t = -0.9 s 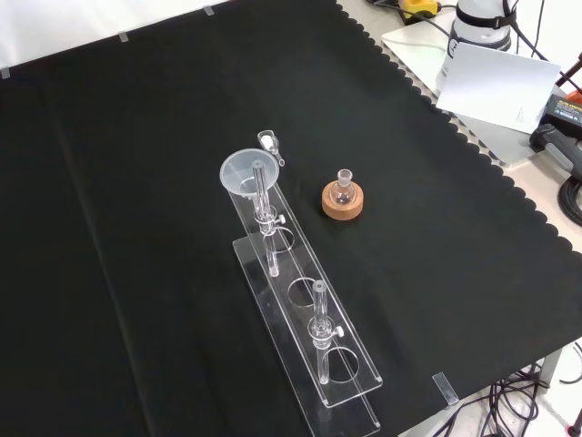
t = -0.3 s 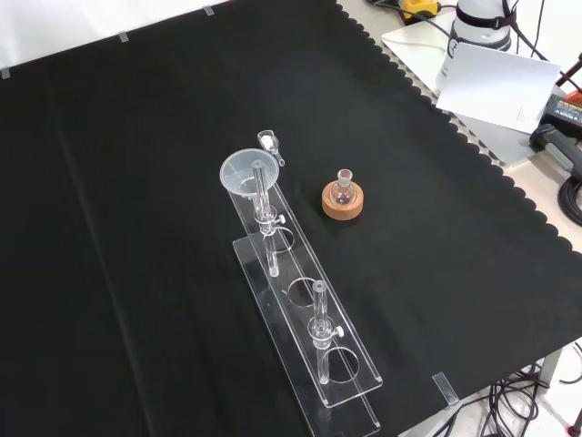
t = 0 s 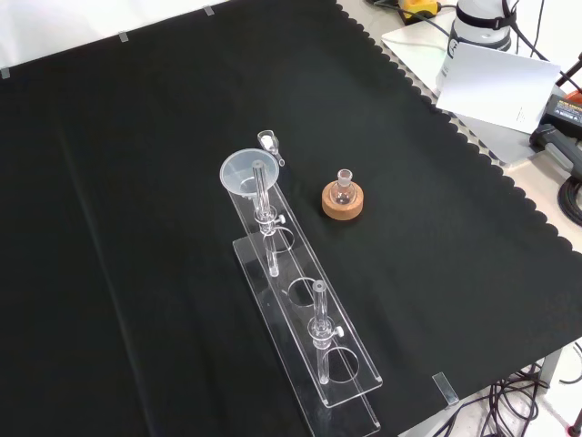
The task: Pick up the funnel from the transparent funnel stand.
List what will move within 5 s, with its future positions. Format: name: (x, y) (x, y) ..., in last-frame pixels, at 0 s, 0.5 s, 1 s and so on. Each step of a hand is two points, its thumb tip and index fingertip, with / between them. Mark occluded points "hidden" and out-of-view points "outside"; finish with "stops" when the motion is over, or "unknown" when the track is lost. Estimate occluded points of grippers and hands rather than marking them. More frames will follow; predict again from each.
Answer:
white five-fingered robot hand: outside outside (344, 37)/(233, 20) (336, 67)/(224, 57) (325, 98)/(215, 93) (320, 142)/(212, 145) (312, 164)/(204, 169) (310, 173)/(203, 178) (308, 182)/(201, 188) (305, 189)/(201, 195) (297, 188)/(204, 190)

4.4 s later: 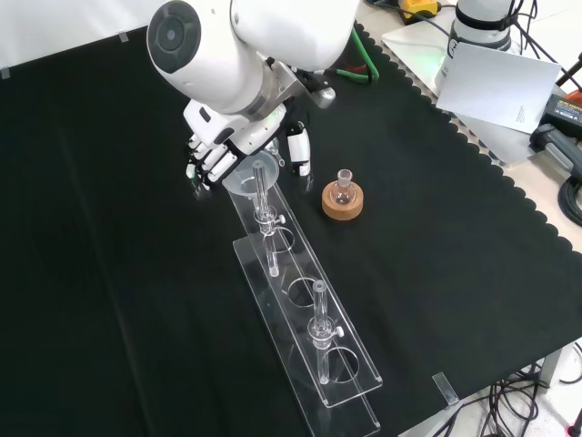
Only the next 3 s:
translucent plastic funnel: (250, 179) (250, 178) (249, 178) (249, 177) (247, 147) (245, 118) (244, 100)
white five-fingered robot hand: (306, 189)/(200, 196) (299, 188)/(203, 191) (291, 188)/(206, 187) (283, 187)/(209, 182) (282, 160)/(205, 151) (281, 133)/(201, 119) (280, 117)/(199, 100)

